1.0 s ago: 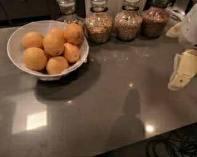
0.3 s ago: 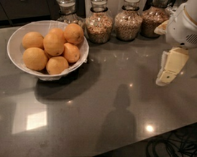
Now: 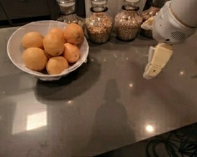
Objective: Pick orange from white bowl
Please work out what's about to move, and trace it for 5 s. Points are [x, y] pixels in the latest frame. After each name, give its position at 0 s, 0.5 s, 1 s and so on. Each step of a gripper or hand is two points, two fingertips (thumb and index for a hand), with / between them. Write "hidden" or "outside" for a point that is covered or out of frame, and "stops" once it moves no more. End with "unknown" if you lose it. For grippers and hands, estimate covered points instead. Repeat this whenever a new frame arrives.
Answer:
robot gripper: [145, 77]/[142, 27] [136, 71]/[132, 21] [121, 66]/[119, 16] [104, 59]/[101, 12] [91, 55]/[87, 8] [89, 54]/[85, 8] [85, 53]/[81, 7] [84, 50]/[80, 8] [82, 46]/[79, 9] [78, 41]/[76, 11] [74, 40]/[72, 13]
human hand: outside outside outside outside [12, 34]/[19, 30] [1, 26]/[5, 25] outside outside outside outside outside

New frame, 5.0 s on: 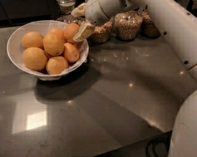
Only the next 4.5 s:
orange: [74, 33] [74, 33] [74, 33] [74, 33] [74, 33] [74, 33] [74, 33] [72, 32] [69, 27] [64, 23]
robot gripper: [74, 40]/[72, 13] [71, 42]/[67, 16] [70, 44]/[65, 21] [71, 45]/[66, 22] [70, 43]/[66, 23] [69, 42]/[66, 24] [69, 42]/[66, 24] [68, 41]/[65, 22] [66, 37]/[62, 17] [62, 34]/[57, 11]

